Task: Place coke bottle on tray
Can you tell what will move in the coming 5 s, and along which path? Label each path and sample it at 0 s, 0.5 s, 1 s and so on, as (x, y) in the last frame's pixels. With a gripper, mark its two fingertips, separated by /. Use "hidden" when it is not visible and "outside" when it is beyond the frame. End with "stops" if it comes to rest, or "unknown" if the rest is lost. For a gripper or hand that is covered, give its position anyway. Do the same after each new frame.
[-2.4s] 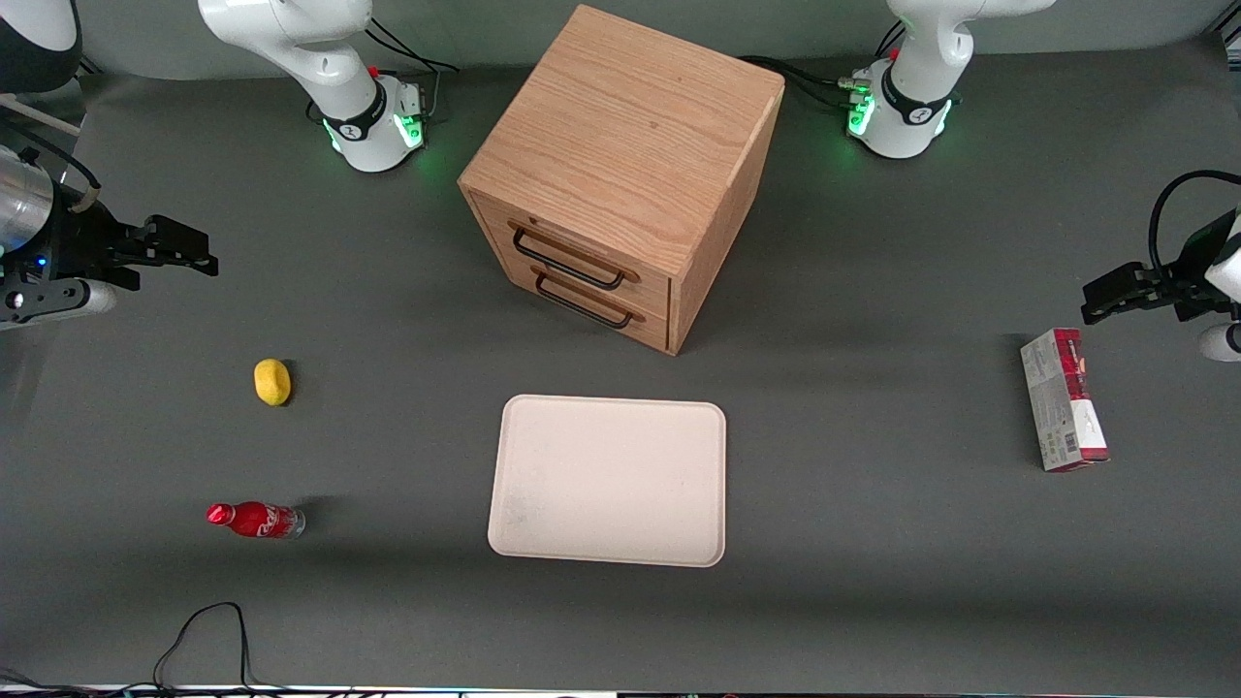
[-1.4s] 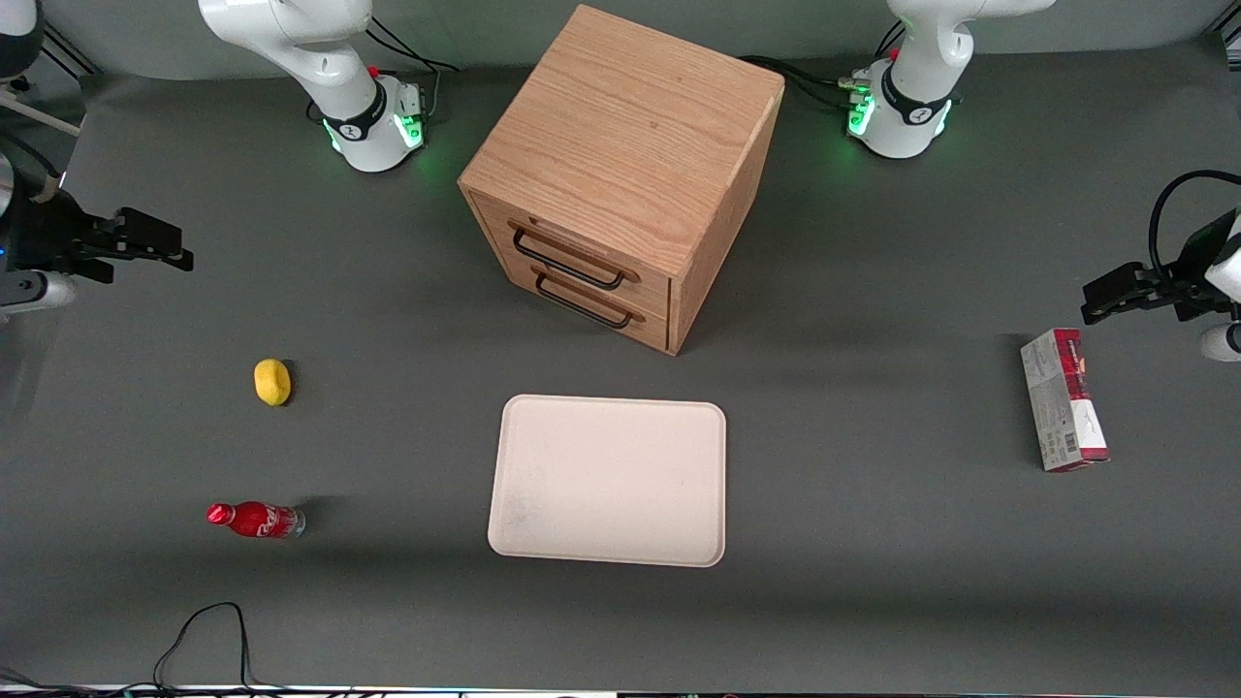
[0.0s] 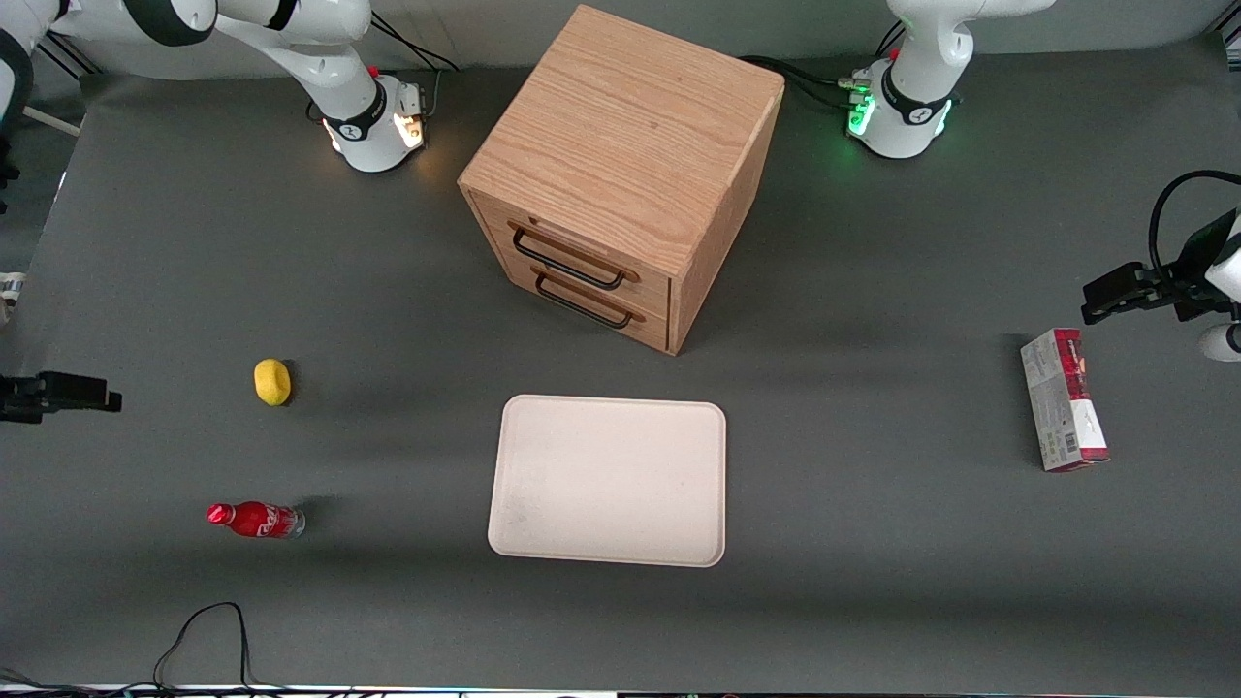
red coke bottle: (260, 520) (260, 520) (260, 520) (260, 520) (260, 520) (260, 520) (260, 520) (260, 520) (258, 517) (206, 451) (164, 384)
gripper: (46, 414)/(118, 403) (129, 498)/(193, 489) (178, 525)/(237, 518) (198, 533)/(258, 526) (200, 529)/(259, 522) (205, 519)/(263, 512) (194, 512)/(253, 504) (207, 511)/(248, 506) (220, 510)/(239, 507) (186, 463)/(207, 460) (96, 354)/(121, 350)

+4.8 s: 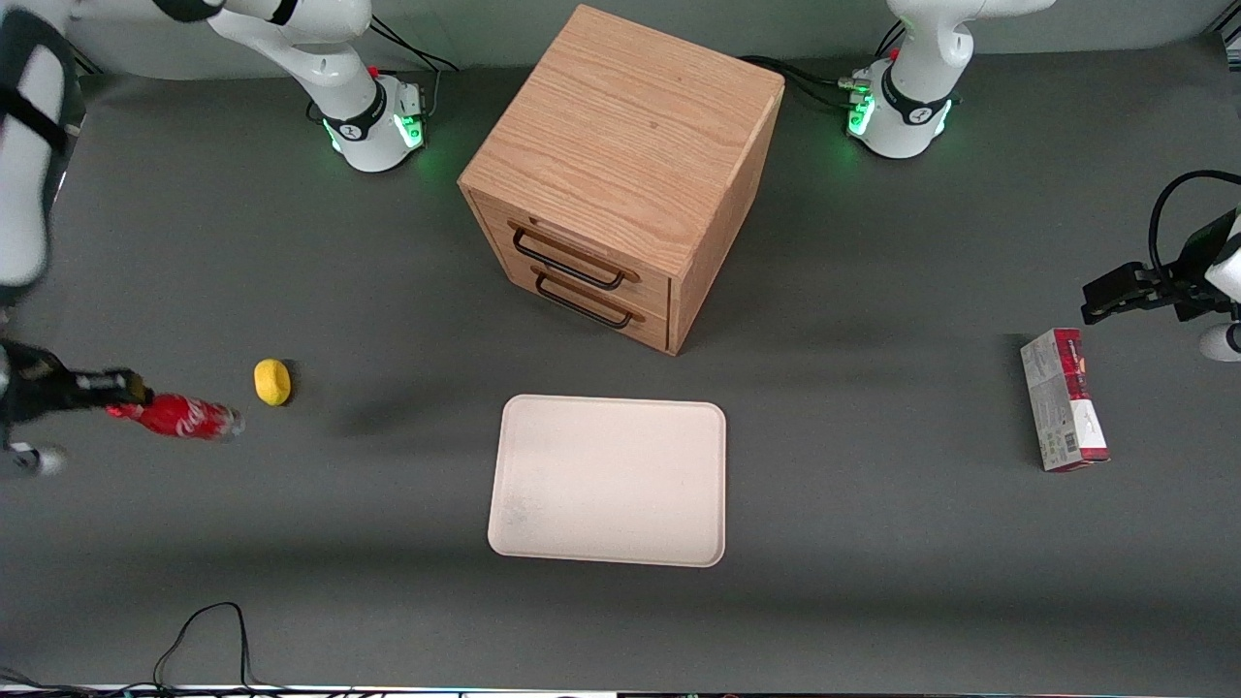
red coke bottle: (180, 417) (160, 365) (174, 347) (218, 341) (348, 400) (457, 467) (493, 497) (501, 505) (506, 506) stops
gripper: (126, 400)/(150, 397) (107, 348)/(131, 345) (112, 327)/(137, 324) (167, 318)/(191, 316) (331, 387)/(353, 390) (437, 445)/(457, 450) (473, 472)/(492, 480) (478, 478)/(496, 486) (485, 480)/(503, 489) (482, 475)/(519, 495) (474, 471)/(526, 498)

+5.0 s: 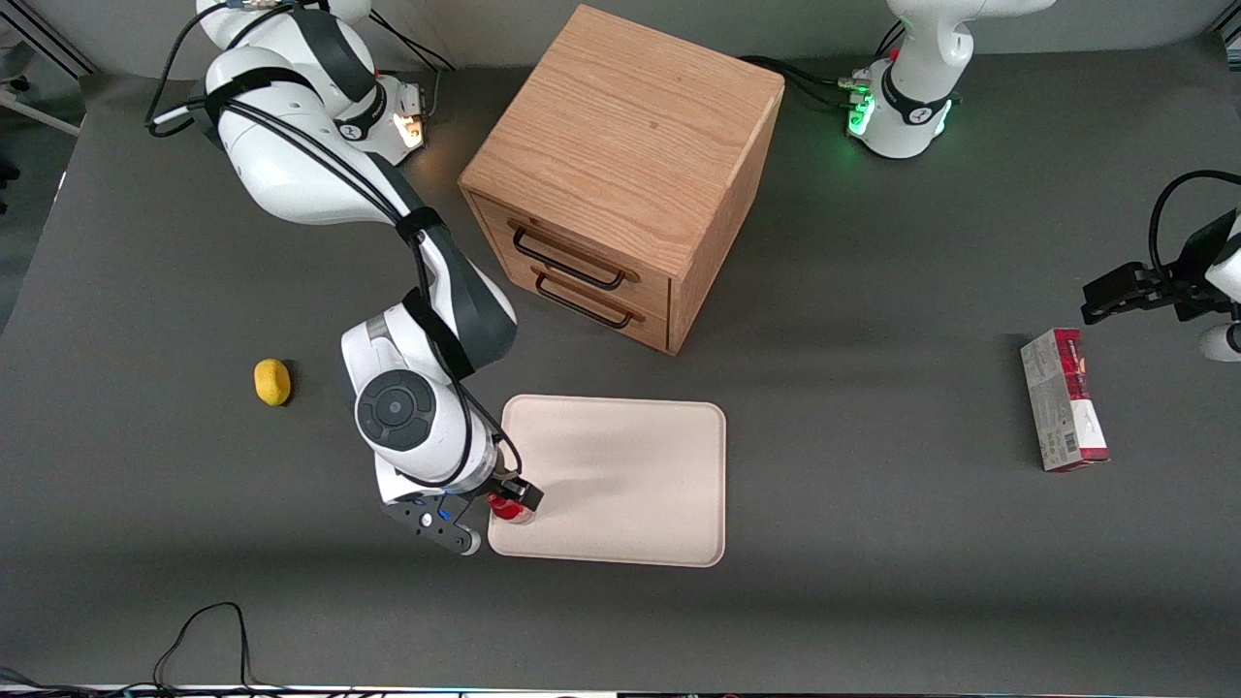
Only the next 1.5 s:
gripper: (474, 471)/(526, 498) (446, 461)/(502, 485) (291, 403)/(357, 409) (164, 309)/(234, 304)

